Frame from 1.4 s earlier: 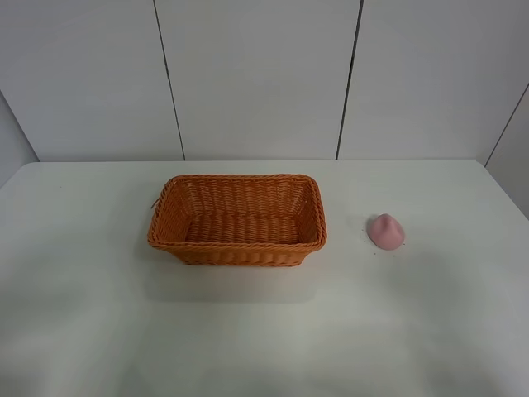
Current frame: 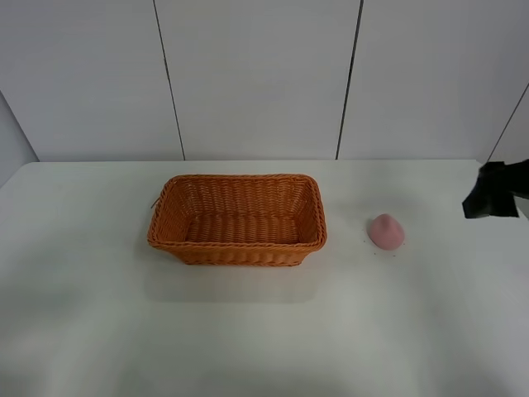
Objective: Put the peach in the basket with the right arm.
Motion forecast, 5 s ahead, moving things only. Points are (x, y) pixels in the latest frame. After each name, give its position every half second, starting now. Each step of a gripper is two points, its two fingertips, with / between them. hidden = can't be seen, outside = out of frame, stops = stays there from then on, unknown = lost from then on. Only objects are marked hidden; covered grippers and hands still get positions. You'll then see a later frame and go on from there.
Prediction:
pink peach: (386, 232) (386, 232) (386, 232) (386, 232) (387, 231) (390, 220) (397, 170) (369, 144) (279, 166) (248, 205) (241, 222)
black robot gripper: (467, 218)/(517, 217) (405, 199)/(462, 197) (376, 213)/(427, 209) (366, 233)/(414, 229) (369, 236)/(404, 233) (386, 222)/(392, 218) (392, 173)/(399, 169) (363, 147)/(370, 144) (274, 168)/(280, 165) (242, 210)/(248, 207) (224, 212)/(264, 197)

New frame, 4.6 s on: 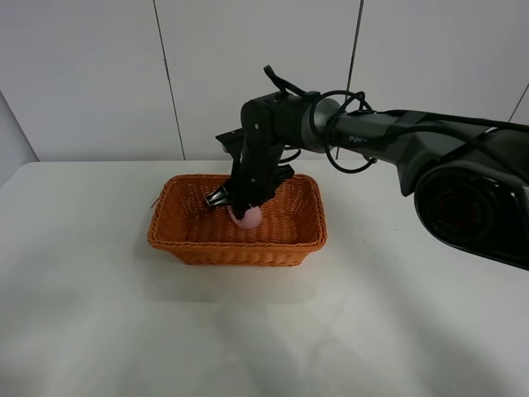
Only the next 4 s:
pink peach: (245, 213) (240, 223) stops
black robot gripper: (238, 219)/(244, 216) (222, 209)/(269, 192) (259, 162)/(308, 149) (298, 130)/(349, 121) (342, 137)/(399, 130) (386, 144)/(448, 140) (420, 150)/(485, 147) outside outside

